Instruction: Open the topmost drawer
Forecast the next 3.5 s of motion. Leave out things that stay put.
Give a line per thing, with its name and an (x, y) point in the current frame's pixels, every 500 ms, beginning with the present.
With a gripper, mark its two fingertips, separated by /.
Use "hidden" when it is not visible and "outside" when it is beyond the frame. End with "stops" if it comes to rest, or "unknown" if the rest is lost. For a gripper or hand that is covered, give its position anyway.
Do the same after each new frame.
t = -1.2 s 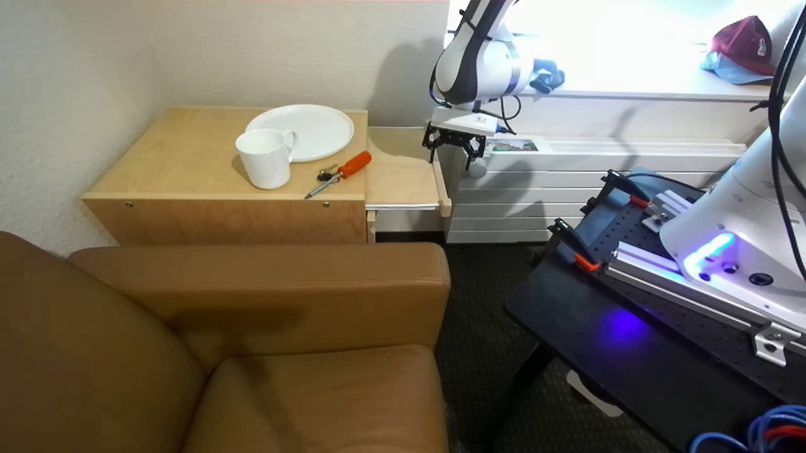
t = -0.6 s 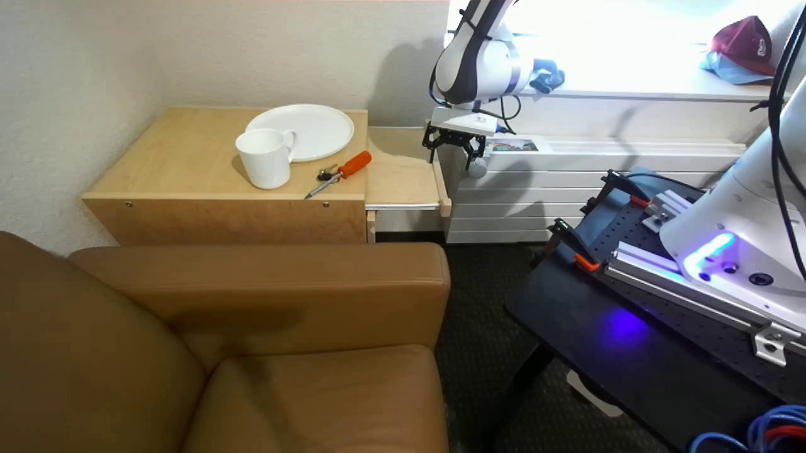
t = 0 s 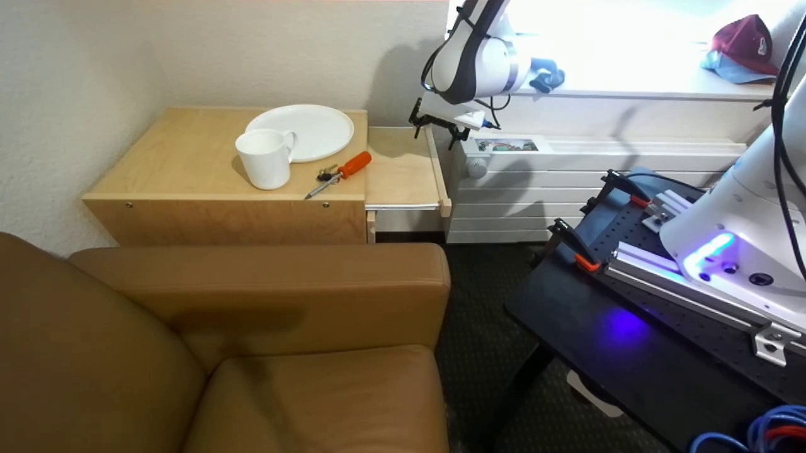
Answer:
light wooden drawer: (375, 167) (375, 167) (375, 167) (375, 167) (378, 167) (394, 167) (416, 167) (435, 167)
gripper: (449, 146)/(418, 137) (449, 148)/(418, 139) (467, 147)/(435, 142) (458, 159)/(427, 151) (461, 161)/(431, 154) (475, 160)/(444, 154) (501, 158)/(469, 154) (517, 158)/(485, 154)

